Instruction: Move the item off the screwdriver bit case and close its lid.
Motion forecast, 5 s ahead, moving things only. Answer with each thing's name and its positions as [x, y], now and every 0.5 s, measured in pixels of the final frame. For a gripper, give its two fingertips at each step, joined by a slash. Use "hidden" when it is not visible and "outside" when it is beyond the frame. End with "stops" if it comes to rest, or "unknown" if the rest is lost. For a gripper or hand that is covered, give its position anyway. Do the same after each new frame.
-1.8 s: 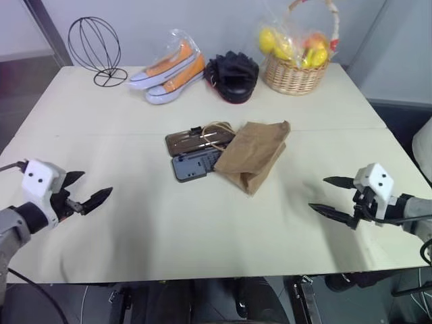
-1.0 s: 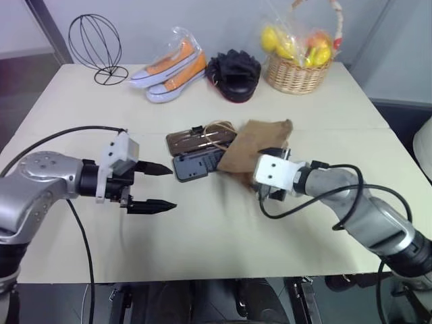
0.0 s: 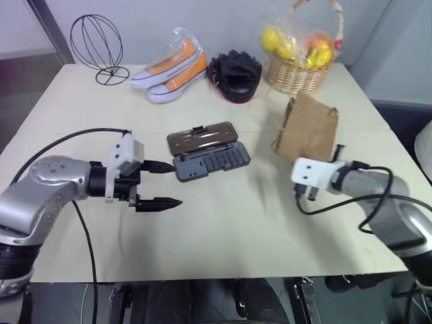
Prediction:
brown paper bag: [306, 130] [323, 134] stops
screwdriver bit case: [207, 151] [207, 151] [207, 151] [207, 151] [207, 151] [207, 153] [207, 153] [207, 153] [211, 156] [221, 187] [225, 212]
left gripper: [177, 169]/[183, 202] [182, 170]/[187, 202] [170, 161]/[178, 189] [157, 142]/[168, 166] [167, 117]/[181, 137] [179, 128]/[190, 144] [172, 133]/[185, 148] [171, 141]/[179, 145] [178, 148]/[181, 146] [191, 166]/[194, 164] [200, 180]/[203, 178]
right gripper: [311, 146]/[311, 151] [331, 156]/[328, 162] [331, 141]/[321, 169] [303, 133]/[292, 171] [282, 142]/[273, 178] [297, 152]/[283, 186] [299, 155]/[284, 189] [300, 157]/[286, 192] [304, 160]/[290, 197] [309, 173]/[299, 212] [309, 183]/[301, 224]

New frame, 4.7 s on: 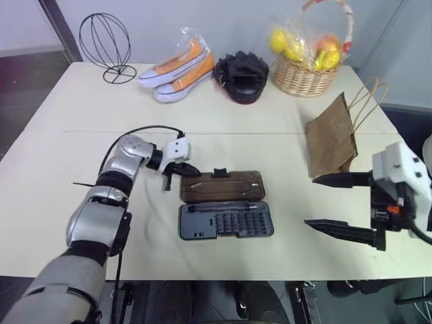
screwdriver bit case: [225, 205] [224, 217] [220, 216] [219, 216] [219, 216] [219, 216] [217, 216] [216, 216] [217, 214] stops
left gripper: [198, 176]/[202, 174] [202, 183]/[205, 180] [192, 168]/[189, 188] [192, 224]/[191, 233] [195, 234]/[197, 235] stops
right gripper: [312, 181]/[304, 221] [307, 185]/[300, 225] [297, 181]/[292, 220] [273, 170]/[269, 205] [253, 166]/[248, 192] [240, 173]/[236, 190] [238, 184]/[235, 182] [238, 184]/[235, 182] [239, 180]/[239, 181] [240, 176]/[241, 180] [240, 176]/[241, 180]

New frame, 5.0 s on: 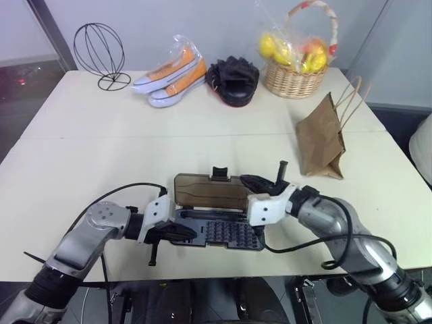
screwdriver bit case: [217, 211] [217, 210] [218, 208] [220, 207] [223, 208] [224, 212] [223, 223] [222, 223] [222, 222] [220, 219] [217, 219]
left gripper: [195, 234]/[198, 236] [194, 225]/[196, 248] [178, 170]/[179, 179] [182, 153]/[182, 155] [197, 168]/[197, 170] [207, 185]/[206, 187] [210, 220]/[209, 222] [216, 212]/[214, 214] [222, 203]/[220, 206] [208, 190]/[206, 197] [163, 157]/[162, 178]
right gripper: [240, 176]/[241, 180] [242, 176]/[243, 179] [244, 174]/[245, 177] [247, 171]/[247, 175] [251, 164]/[249, 178] [264, 170]/[259, 188] [286, 220]/[278, 242] [257, 229]/[252, 243] [227, 237]/[225, 243] [241, 236]/[238, 246] [278, 238]/[277, 271]

